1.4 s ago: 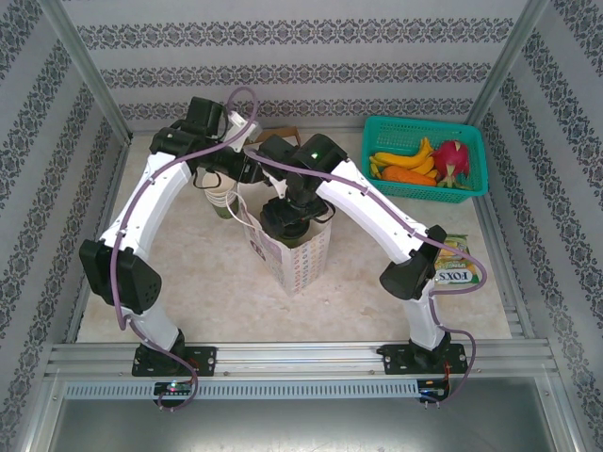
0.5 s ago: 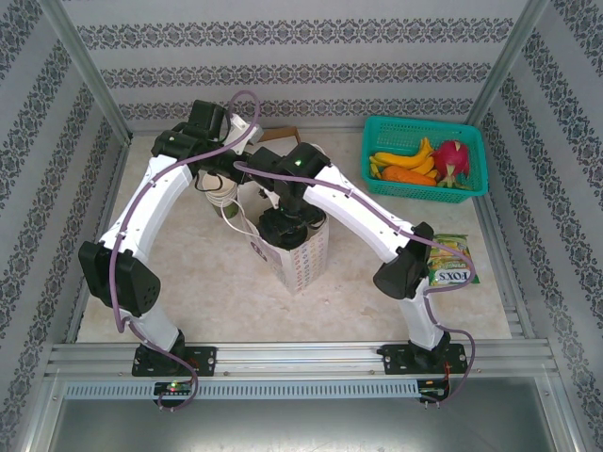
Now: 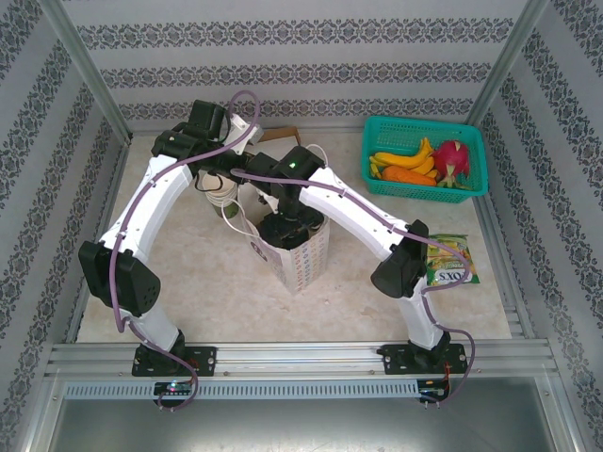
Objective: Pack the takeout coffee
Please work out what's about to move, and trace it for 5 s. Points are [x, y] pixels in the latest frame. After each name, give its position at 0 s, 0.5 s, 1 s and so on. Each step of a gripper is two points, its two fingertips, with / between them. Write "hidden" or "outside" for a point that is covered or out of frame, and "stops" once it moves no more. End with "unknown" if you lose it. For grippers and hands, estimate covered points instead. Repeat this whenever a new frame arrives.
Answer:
robot's right gripper: [279, 246]/[305, 231] [288, 249]/[314, 235] [294, 253]/[321, 240] [291, 254]/[317, 241] [292, 253]/[318, 239] [290, 252]/[316, 238] [288, 250]/[314, 236] stops

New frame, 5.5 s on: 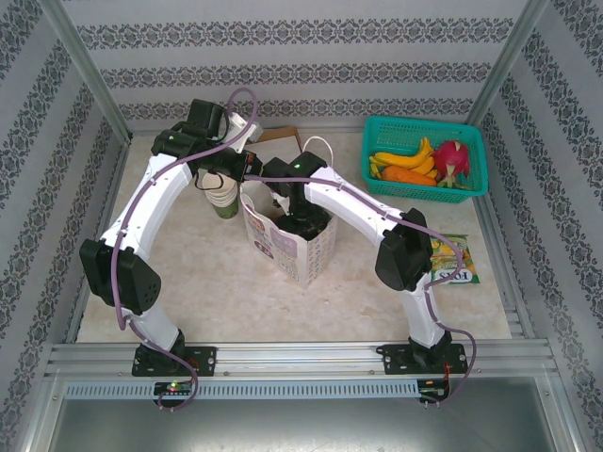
robot's right gripper: [291, 247]/[316, 234] [292, 249]/[317, 236] [293, 251]/[318, 238] [292, 252]/[317, 239] [292, 253]/[317, 240] [294, 255]/[318, 243] [297, 261]/[322, 248] [296, 262]/[321, 250] [296, 262]/[321, 251] [295, 261]/[320, 250] [290, 257]/[318, 245]

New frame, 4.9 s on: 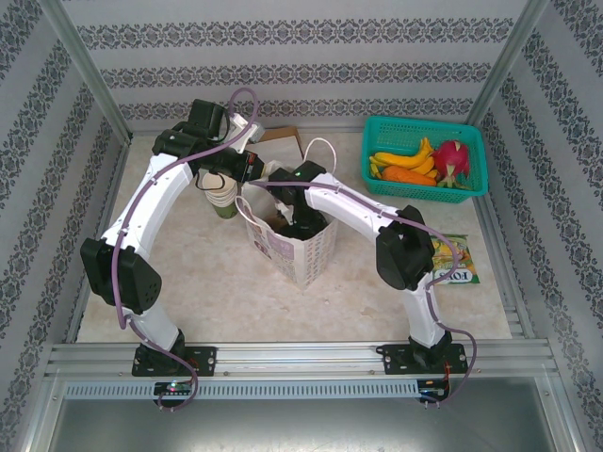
green coffee cup with black lid: hidden hidden [306, 245] [307, 245] [309, 245] [310, 245] [311, 243] [313, 234] [316, 226] hidden hidden
printed white paper bag: [289, 227] [291, 226] [292, 226] [293, 225] [294, 225] [294, 225] [294, 224] [295, 217] [296, 211] [301, 205] [307, 201]
robot's left gripper: [264, 171]/[264, 171] [264, 171]/[264, 171] [264, 171]/[264, 171] [264, 171]/[264, 171] [264, 172]/[264, 172] [265, 171]/[265, 171] [265, 171]/[265, 171] [263, 172]/[264, 172] [254, 177]/[259, 177] [220, 176]/[251, 174] [206, 196]/[236, 179]
robot's right gripper: [292, 259]/[318, 247] [288, 251]/[319, 238] [283, 235]/[316, 221] [285, 215]/[319, 201] [286, 205]/[320, 192] [312, 197]/[339, 195] [332, 218]/[351, 220] [329, 218]/[331, 218] [337, 192]/[338, 192] [351, 184]/[351, 184] [341, 184]/[361, 189]

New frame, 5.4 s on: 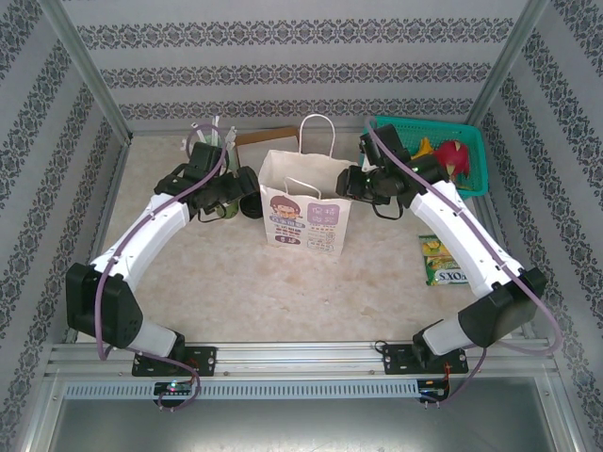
printed white paper bag: [306, 202] [309, 202] [299, 203] [289, 204] [284, 205] stops
robot's left gripper: [223, 199]/[252, 184] [231, 208]/[262, 195] [219, 214]/[250, 199] [180, 201]/[211, 182] [159, 172]/[189, 151] [196, 159]/[219, 154] [220, 152]/[236, 158] [229, 150]/[229, 150] [224, 142]/[234, 146] stops
robot's right gripper: [343, 188]/[358, 192] [345, 185]/[349, 186] [334, 186]/[338, 186] [318, 182]/[324, 183] [314, 167]/[341, 170] [350, 139]/[385, 149] [357, 141]/[391, 152] stops

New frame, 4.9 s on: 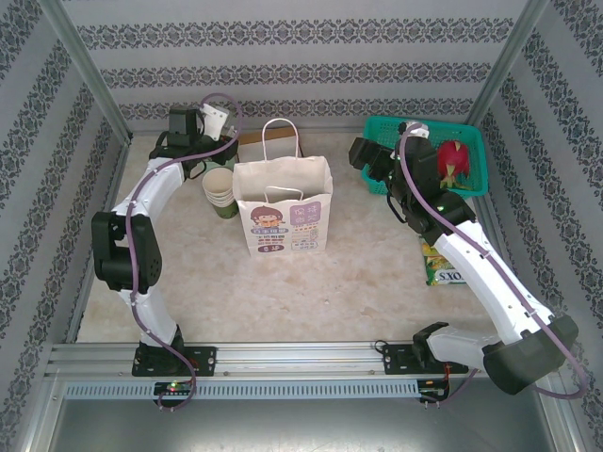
printed white paper bag: [284, 205] [284, 205] [284, 205] [284, 205] [284, 205] [284, 205] [284, 205] [280, 206] [271, 209] [263, 212] [252, 215]
white wrapped straw: hidden hidden hidden hidden [191, 156] [214, 170] [236, 183] [250, 191] hidden hidden hidden
robot's left gripper: [228, 139]/[236, 143] [226, 147]/[236, 151] [228, 149]/[228, 149] [219, 137]/[219, 137] [183, 130]/[184, 130] [182, 126]/[182, 126] [236, 144]/[236, 144] [257, 169]/[257, 169] [271, 187]/[281, 195] [225, 167]/[261, 181] [202, 195]/[235, 193]
robot's right gripper: [360, 144]/[394, 156] [360, 144]/[394, 156] [360, 144]/[394, 156] [353, 146]/[386, 156] [326, 162]/[356, 170] [322, 165]/[351, 173] [322, 168]/[351, 176] [316, 172]/[345, 180] [318, 178]/[345, 187] [298, 184]/[323, 190] [266, 186]/[292, 191]

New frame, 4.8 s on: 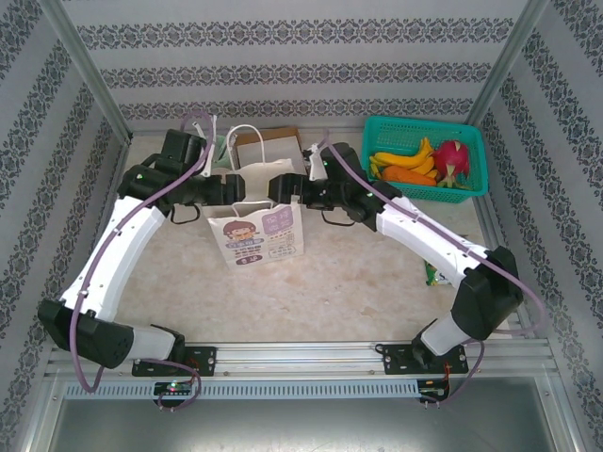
printed white paper bag: [257, 214] [253, 215] [253, 215] [253, 215] [253, 215] [253, 215] [255, 215] [262, 213] [266, 213] stops
cardboard tray of napkins: [271, 160] [271, 160] [271, 160] [273, 159] [302, 161] [328, 183] [339, 202] [343, 214] stops
robot's left gripper: [206, 191]/[239, 190] [198, 198]/[232, 197] [199, 202]/[226, 200] [199, 202]/[226, 200] [199, 201]/[226, 200] [201, 201]/[222, 200] [207, 199]/[223, 199] [223, 190]/[238, 190] [232, 186]/[247, 185] [227, 191]/[245, 188] [205, 192]/[236, 185]
robot's right gripper: [270, 191]/[295, 195] [303, 156]/[331, 162] [306, 162]/[324, 164] [310, 170]/[312, 171] [339, 171]/[340, 171] [364, 199]/[365, 199] [380, 220]/[381, 220] [384, 231]/[384, 231] [380, 230]/[392, 230] [340, 216]/[364, 217] [327, 216]/[351, 217]

